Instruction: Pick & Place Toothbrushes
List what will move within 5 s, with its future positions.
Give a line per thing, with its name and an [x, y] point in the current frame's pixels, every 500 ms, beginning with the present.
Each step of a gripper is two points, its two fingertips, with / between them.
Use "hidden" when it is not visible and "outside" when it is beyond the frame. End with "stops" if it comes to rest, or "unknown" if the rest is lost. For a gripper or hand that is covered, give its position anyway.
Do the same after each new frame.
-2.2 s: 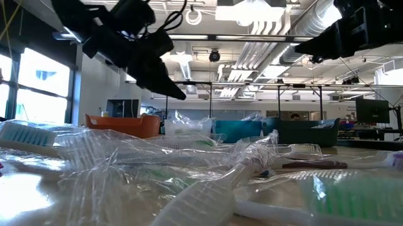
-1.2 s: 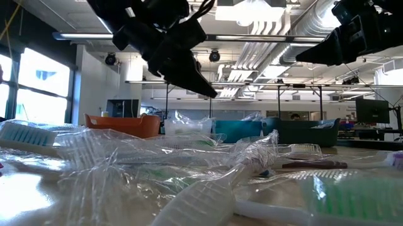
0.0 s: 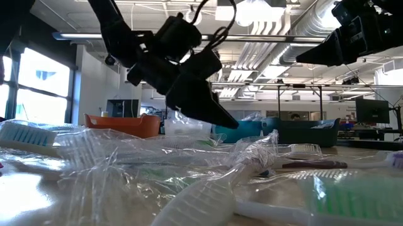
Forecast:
wrapped orange toothbrush: [259, 152] [259, 152] [259, 152] [259, 131] [223, 96] [174, 85] [122, 81] [112, 94] [113, 105] [114, 117] [116, 123]
robot's left gripper: [236, 128]/[234, 128] [225, 151]/[221, 155] [223, 152]/[222, 154] [227, 135]/[227, 135] [198, 100]/[198, 99] [159, 57]/[159, 57] [111, 72]/[112, 73] [106, 86]/[106, 87] [115, 93]/[116, 93] [110, 116]/[111, 116] [118, 118]/[120, 118]

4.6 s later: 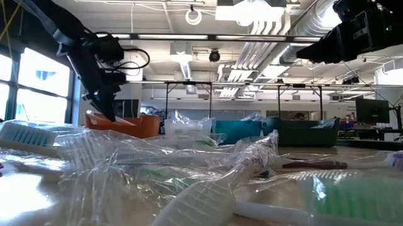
robot's left gripper: [112, 119]/[112, 119] [118, 118]/[120, 119] [117, 118]/[120, 119] [117, 118]/[120, 119] [117, 118]/[120, 119] [122, 106]/[125, 105] [133, 80]/[133, 75] [137, 50]/[131, 42] [137, 47]/[131, 37] [134, 50]/[128, 41] [132, 53]/[128, 43]

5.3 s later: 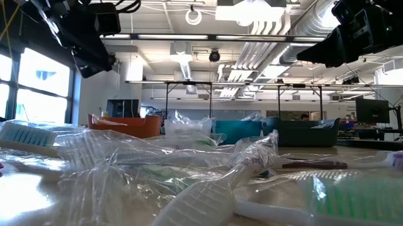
wrapped dark purple toothbrush: hidden hidden hidden hidden hidden hidden [67, 83] [140, 68] [192, 55] [202, 53] [204, 54]
robot's left gripper: [109, 69]/[107, 58] [84, 68]/[80, 55] [23, 121]/[21, 114] [9, 141]/[6, 138] [15, 141]/[14, 140] [19, 128]/[18, 128] [86, 79]/[86, 79] [181, 58]/[181, 57] [198, 34]/[198, 33] [211, 38]/[211, 37] [211, 37]/[211, 36]
robot's right gripper: [298, 56]/[298, 56] [298, 56]/[298, 56] [297, 55]/[297, 55] [297, 55]/[297, 56] [297, 56]/[297, 56] [297, 56]/[297, 56] [297, 56]/[297, 56] [297, 54]/[297, 54] [289, 46]/[288, 46] [267, 38]/[268, 39] [226, 47]/[230, 54]

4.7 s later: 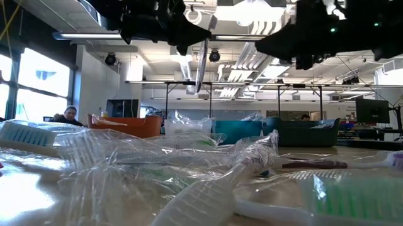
wrapped dark purple toothbrush: [204, 54] [203, 54] [203, 53] [202, 53] [202, 53] [201, 53] [201, 53] [214, 57] [253, 65] [283, 91] [297, 107]
robot's left gripper: [211, 37]/[211, 36] [211, 35]/[211, 35] [210, 36]/[210, 35] [210, 35]/[210, 35] [210, 35]/[210, 35] [210, 38]/[209, 36] [210, 42]/[209, 36] [199, 41]/[196, 35] [172, 53]/[169, 48] [158, 55]/[155, 49] [158, 56]/[155, 50]
robot's right gripper: [256, 44]/[257, 48] [213, 50]/[218, 56] [201, 53]/[206, 59] [201, 52]/[204, 56] [203, 53]/[203, 53] [203, 53]/[203, 53] [203, 53]/[203, 53] [213, 62]/[213, 62] [255, 69]/[255, 69] [285, 95]/[285, 94] [300, 106]/[300, 106]

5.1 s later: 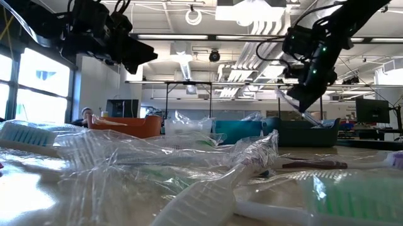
wrapped dark purple toothbrush: [299, 109] [297, 121] [298, 128] stops
robot's left gripper: [158, 56]/[154, 51] [158, 57]/[154, 51] [157, 59]/[154, 54] [156, 61]/[153, 55] [157, 60]/[153, 54] [158, 58]/[154, 51] [157, 62]/[152, 55] [154, 67]/[150, 60] [154, 68]/[149, 61] [152, 74]/[148, 67] [151, 78]/[148, 73]
robot's right gripper: [302, 111]/[302, 111] [300, 116]/[302, 114] [288, 108]/[292, 106] [256, 65]/[258, 68] [252, 44]/[251, 48] [253, 32]/[253, 36] [251, 9]/[250, 14] [276, 58]/[274, 62] [322, 121]/[317, 124] [332, 141]/[326, 142] [332, 140]/[326, 142]

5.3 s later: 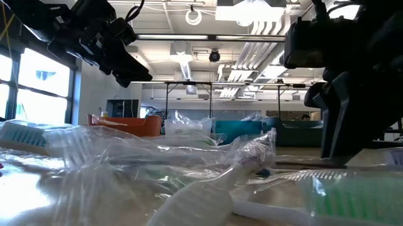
wrapped purple-bristled toothbrush: [337, 164] [332, 163] [329, 162] [329, 162] [329, 162] [327, 162] [327, 147] [321, 110] [297, 71] [290, 64] [296, 81]
wrapped white toothbrush: [214, 186] [219, 186] [224, 186] [224, 186] [224, 186] [225, 186] [238, 183] [243, 182] [222, 191] [214, 195] [214, 195]
robot's left gripper: [151, 79]/[148, 73] [151, 79]/[148, 73] [151, 79]/[147, 74] [151, 80]/[147, 74] [149, 81]/[146, 75] [148, 83]/[145, 77] [148, 83]/[145, 78] [147, 84]/[144, 78] [147, 84]/[144, 79] [150, 84]/[148, 80] [150, 87]/[148, 83]
robot's right gripper: [340, 167]/[332, 166] [322, 147]/[317, 147] [320, 129]/[314, 131] [317, 130]/[308, 133] [332, 167]/[321, 164] [326, 169]/[321, 167] [330, 164]/[330, 164] [327, 87]/[327, 87] [299, 48]/[299, 48] [297, 72]/[297, 72] [307, 85]/[307, 85]

